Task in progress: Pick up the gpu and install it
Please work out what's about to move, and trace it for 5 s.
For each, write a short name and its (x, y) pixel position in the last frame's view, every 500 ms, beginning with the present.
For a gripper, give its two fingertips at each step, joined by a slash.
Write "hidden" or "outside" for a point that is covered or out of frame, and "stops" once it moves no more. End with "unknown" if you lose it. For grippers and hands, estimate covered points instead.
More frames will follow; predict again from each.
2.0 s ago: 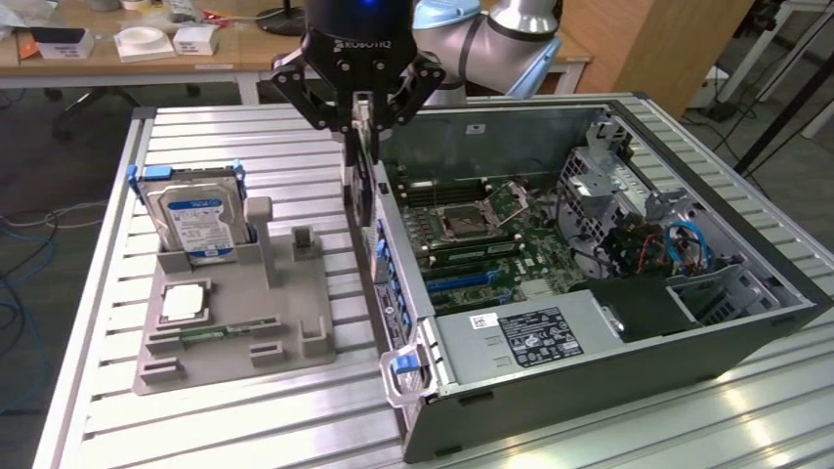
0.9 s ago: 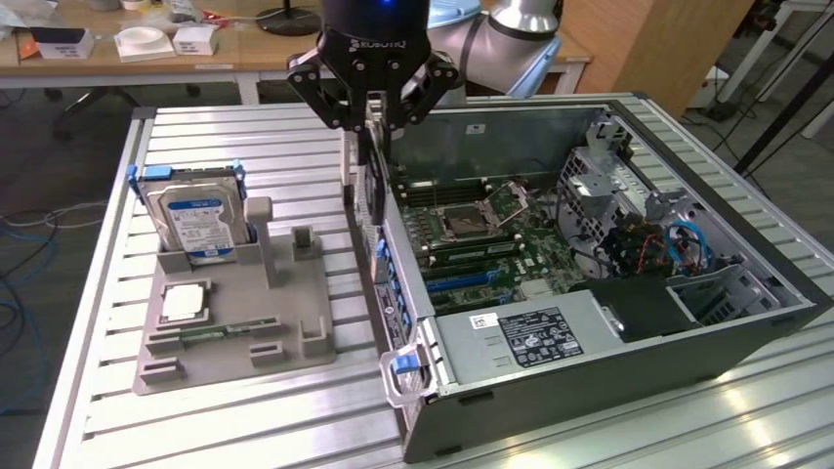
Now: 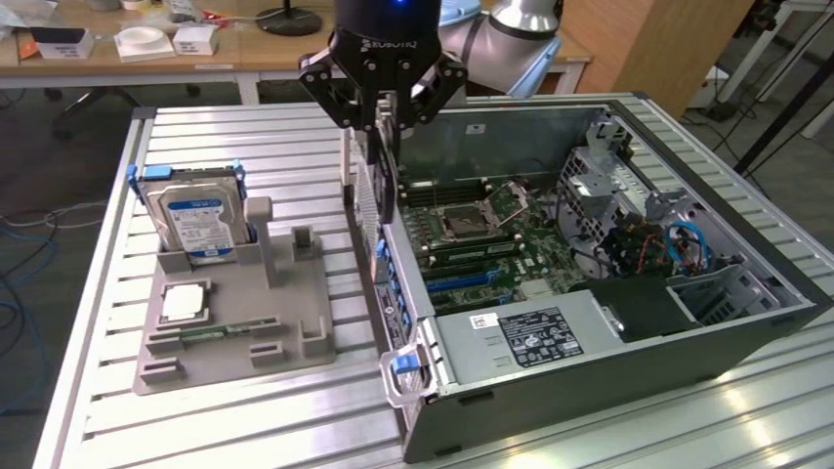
graphics card: (386, 162) (391, 162) (397, 161) (403, 160) (408, 159) (414, 159) (420, 158) (425, 158) (430, 157) (436, 156) (441, 156)
gripper: (389, 159)/(372, 161) (394, 159)/(377, 160) (400, 159)/(383, 160) (405, 158)/(388, 159) (411, 157)/(395, 159) (417, 157)/(401, 158) (423, 157)/(407, 158) (428, 156)/(412, 157) (434, 155)/(418, 157) (439, 155)/(423, 156) (444, 155)/(428, 156)

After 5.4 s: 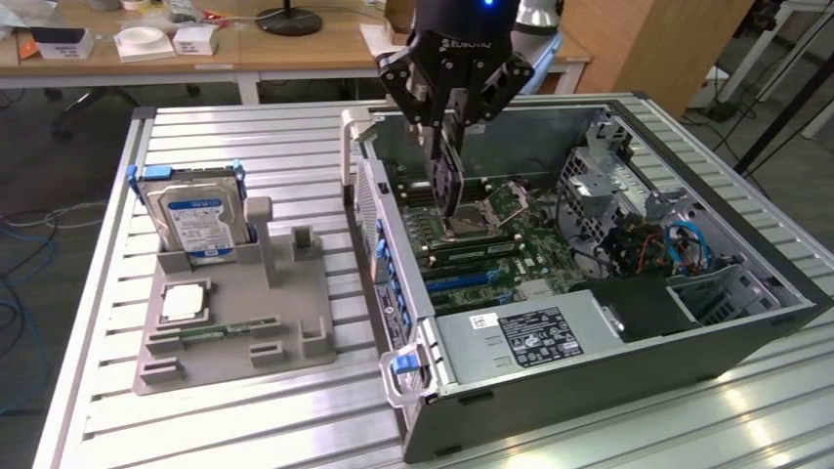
graphics card: (446, 155) (453, 154) (461, 154) (469, 153) (477, 152) (485, 151) (493, 150) (500, 149) (507, 148) (515, 147) (522, 146)
gripper: (449, 154)/(433, 155) (457, 153)/(441, 154) (465, 153)/(449, 154) (472, 152)/(456, 153) (481, 151)/(465, 152) (489, 151)/(474, 151) (497, 150)/(482, 151) (505, 149)/(490, 150) (511, 149)/(497, 149) (520, 148)/(505, 149) (528, 147)/(514, 148)

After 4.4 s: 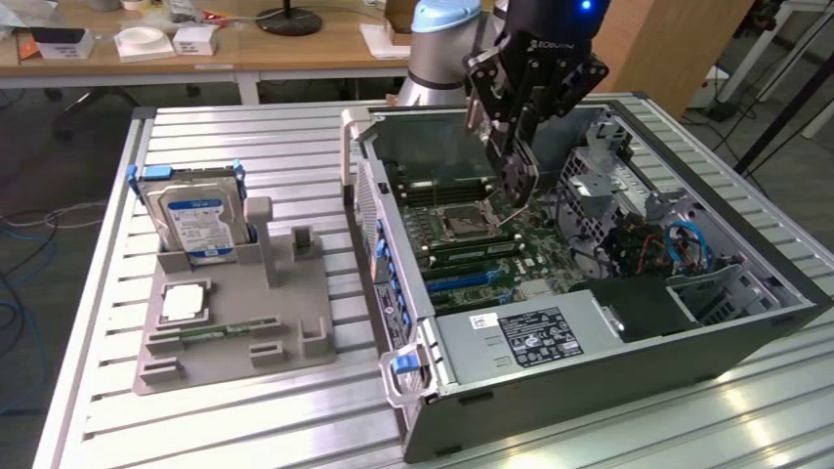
graphics card: (513, 147) (521, 146) (528, 145) (534, 144) (538, 144) stops
gripper: (518, 148)/(503, 149) (527, 147)/(512, 148) (535, 147)/(520, 147) (543, 146)/(529, 147) (552, 145)/(538, 146) stops

